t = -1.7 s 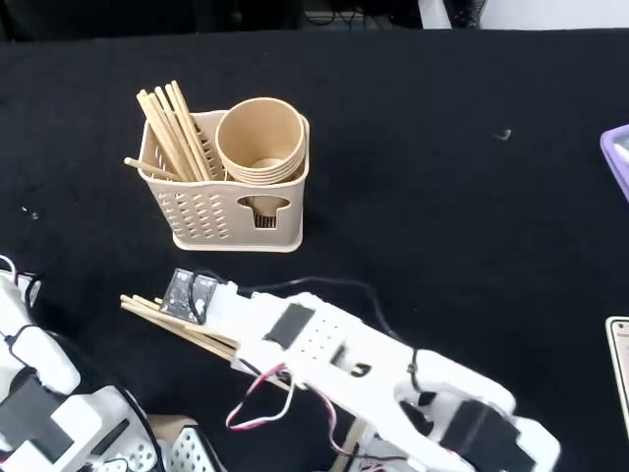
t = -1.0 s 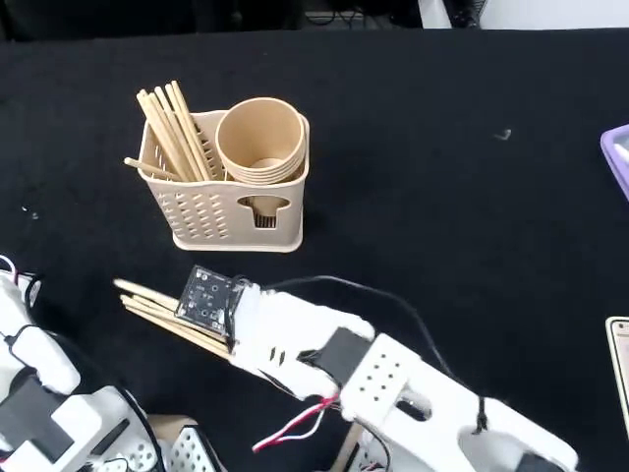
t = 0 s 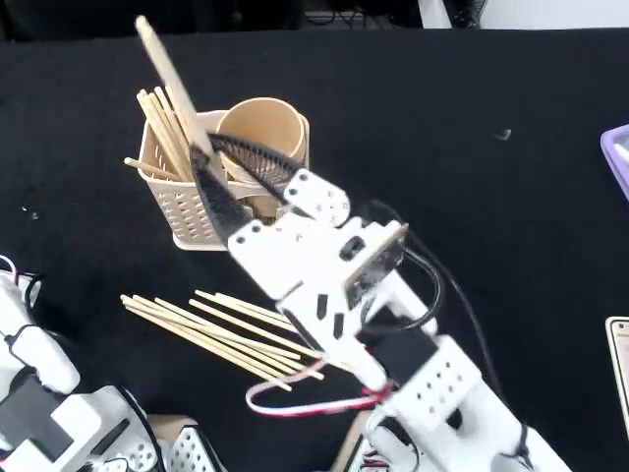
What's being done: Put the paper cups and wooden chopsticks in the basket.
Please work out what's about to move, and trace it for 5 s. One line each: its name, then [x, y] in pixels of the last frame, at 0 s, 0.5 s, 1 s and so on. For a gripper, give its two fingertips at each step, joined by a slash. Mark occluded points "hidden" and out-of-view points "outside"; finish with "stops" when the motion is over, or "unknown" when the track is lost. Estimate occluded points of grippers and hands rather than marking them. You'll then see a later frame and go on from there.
wooden chopstick: [195, 128] [186, 109] [177, 90] [188, 117] [198, 144] [199, 150] stops
wooden chopstick: [281, 324] [281, 324] [281, 324] [281, 324] [281, 324] [281, 324] [281, 324] [281, 325] [276, 325] [260, 298] [225, 221]
wooden chopstick: [301, 325] [301, 325] [301, 325] [301, 325] [301, 325] [301, 325] [301, 325] [300, 326] [296, 328] [279, 301] [235, 216]
right gripper: [194, 146]/[208, 135] [179, 112]/[194, 104] [164, 79]/[180, 74] [160, 93]/[180, 83] [155, 108]/[180, 92] [222, 194]/[247, 176] [280, 314]/[295, 293] [298, 338]/[306, 321] [290, 332]/[293, 324] [269, 305]/[274, 296] [228, 230]/[237, 220]

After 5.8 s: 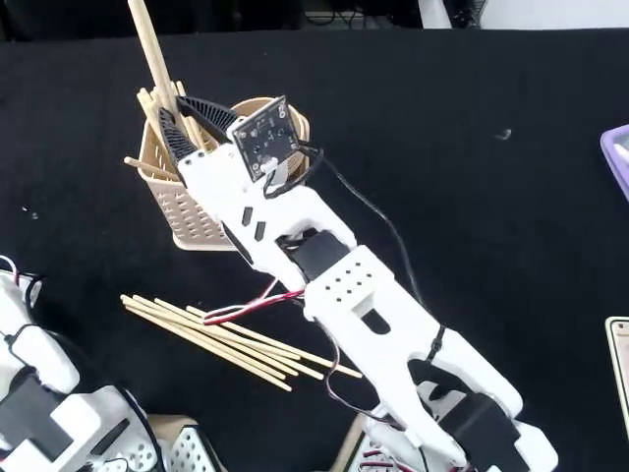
wooden chopstick: [169, 98] [184, 149] [188, 160] stops
wooden chopstick: [165, 81] [187, 142] [192, 155] stops
wooden chopstick: [274, 342] [274, 342] [274, 342] [274, 342] [269, 347] [280, 331] [295, 332] [311, 332] [313, 335] [321, 345] [322, 345]
wooden chopstick: [239, 338] [239, 338] [239, 338] [239, 338] [237, 337] [254, 321] [269, 321] [285, 321] [287, 324] [296, 335] [299, 336]
wooden chopstick: [216, 335] [216, 335] [216, 335] [216, 335] [213, 331] [230, 314] [246, 314] [261, 315] [264, 319] [271, 331] [272, 336]
wooden chopstick: [211, 329] [211, 329] [211, 329] [211, 328] [205, 331] [208, 327] [212, 329] [216, 330] [218, 332] [217, 343] [217, 345]
right gripper: [162, 108]/[178, 97] [208, 169]/[243, 142] [250, 311]/[271, 284] [258, 349]/[272, 326] [258, 351]/[262, 338] [271, 332]/[275, 323] [285, 333]/[288, 324] [298, 334]/[302, 324] [299, 337]/[303, 327] [307, 347]/[311, 335] [291, 339]/[301, 319]

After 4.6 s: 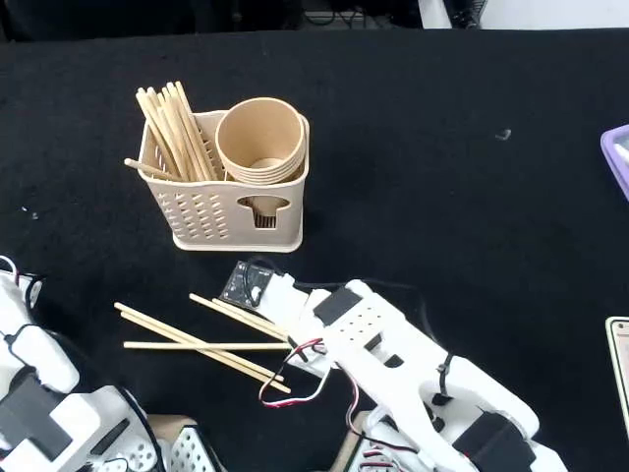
wooden chopstick: [322, 347] [321, 344] [321, 346] [320, 342] [298, 301] [211, 180] [165, 113] [184, 115] [192, 127] [187, 145] [182, 164]
wooden chopstick: [298, 337] [299, 335] [300, 336] [300, 328] [278, 289] [197, 155] [154, 74] [178, 89] [193, 152] stops
right gripper: [309, 349]/[313, 337] [287, 336]/[298, 315] [272, 339]/[283, 317] [264, 323]/[269, 311] [246, 283]/[253, 270] [183, 157]/[202, 139] [131, 68]/[155, 53] [159, 75]/[178, 63] [181, 124]/[196, 114] [208, 211]/[221, 196] [235, 299]/[247, 278]

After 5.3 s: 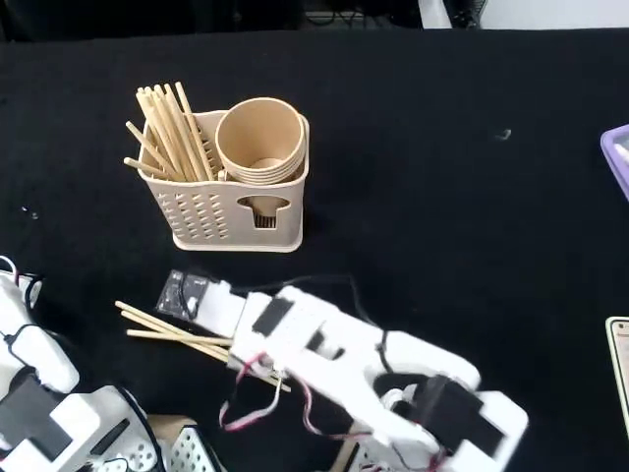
wooden chopstick: [271, 340] [251, 312] [231, 283] [197, 183] [190, 88] [199, 119] [209, 152] stops
wooden chopstick: [219, 341] [200, 304] [181, 267] [158, 152] [182, 54] [188, 100] [196, 154] stops
wooden chopstick: [200, 341] [200, 341] [200, 341] [200, 341] [200, 341] [200, 341] [200, 341] [200, 341] [198, 343] [205, 342] [217, 339]
right gripper: [251, 351]/[262, 327] [234, 318]/[242, 300] [217, 284]/[221, 273] [191, 181]/[201, 171] [176, 72]/[192, 66] [185, 92]/[215, 77] [205, 210]/[238, 186] [210, 361]/[224, 330] [206, 366]/[215, 343] [209, 363]/[217, 342] [216, 363]/[227, 338]

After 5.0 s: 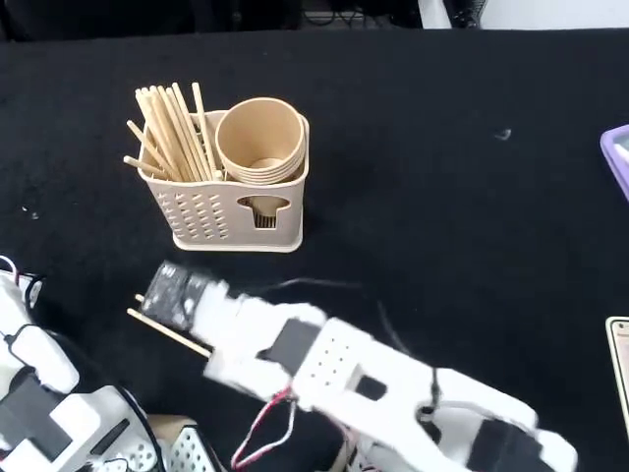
wooden chopstick: [217, 339] hidden [234, 347] [213, 272] [194, 208] [189, 189] [184, 169] stops
wooden chopstick: [209, 354] hidden [235, 352] [214, 278] [195, 214] [188, 192] [180, 171] stops
right gripper: [216, 363]/[227, 338] [198, 357]/[207, 331] [217, 350]/[222, 338] [203, 278]/[211, 266] [186, 205]/[201, 188] [180, 156]/[201, 133] [174, 106]/[201, 78] [355, 212]/[367, 207] [355, 283]/[365, 281] [378, 317]/[387, 316] [385, 324]/[394, 324]
left gripper: [12, 317]/[22, 311] [12, 317]/[22, 311] [12, 317]/[22, 311] [12, 317]/[22, 311] [11, 315]/[22, 308] [9, 312]/[24, 303] [8, 309]/[26, 297] [35, 262]/[96, 239] [110, 256]/[178, 245] [134, 298]/[175, 292] [132, 318]/[152, 313]

